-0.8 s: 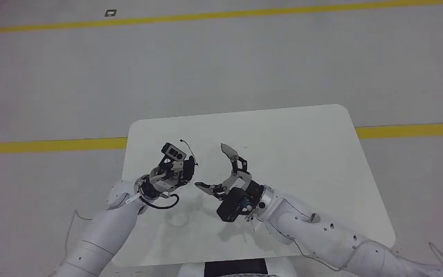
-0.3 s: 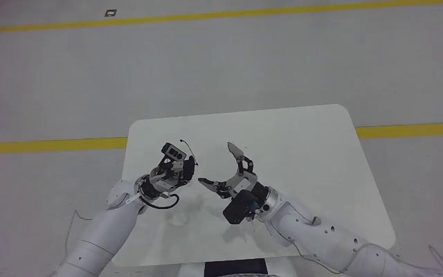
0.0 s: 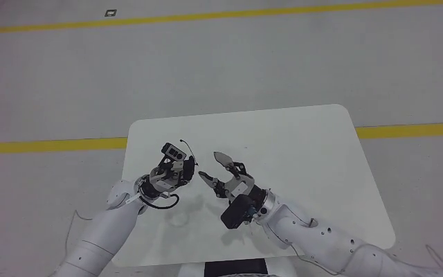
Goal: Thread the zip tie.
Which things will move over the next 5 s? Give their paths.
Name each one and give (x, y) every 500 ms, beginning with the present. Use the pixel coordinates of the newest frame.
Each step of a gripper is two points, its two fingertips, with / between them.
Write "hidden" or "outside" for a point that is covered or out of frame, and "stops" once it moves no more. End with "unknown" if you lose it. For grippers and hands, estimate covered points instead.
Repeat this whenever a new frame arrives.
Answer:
black zip tie: (191, 152) (191, 152) (191, 152) (191, 152) (190, 154) (192, 159) (194, 162) (197, 164) stops
right gripper: (199, 172)/(214, 152) (197, 169)/(207, 157) (196, 167)/(202, 160) (195, 167)/(199, 162) (197, 166)/(198, 163) (200, 165)/(200, 163) (203, 165)/(203, 164) (207, 166)/(207, 165) (208, 167)/(208, 166) stops

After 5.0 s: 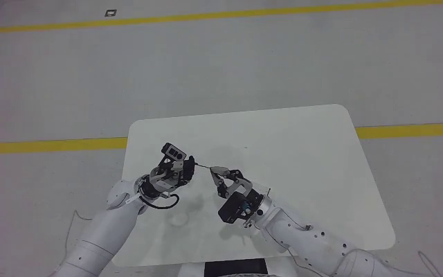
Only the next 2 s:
right gripper: (210, 168)/(210, 168) (210, 170)/(210, 169) (211, 171)/(211, 170) (215, 174)/(216, 173) (210, 185)/(230, 161)

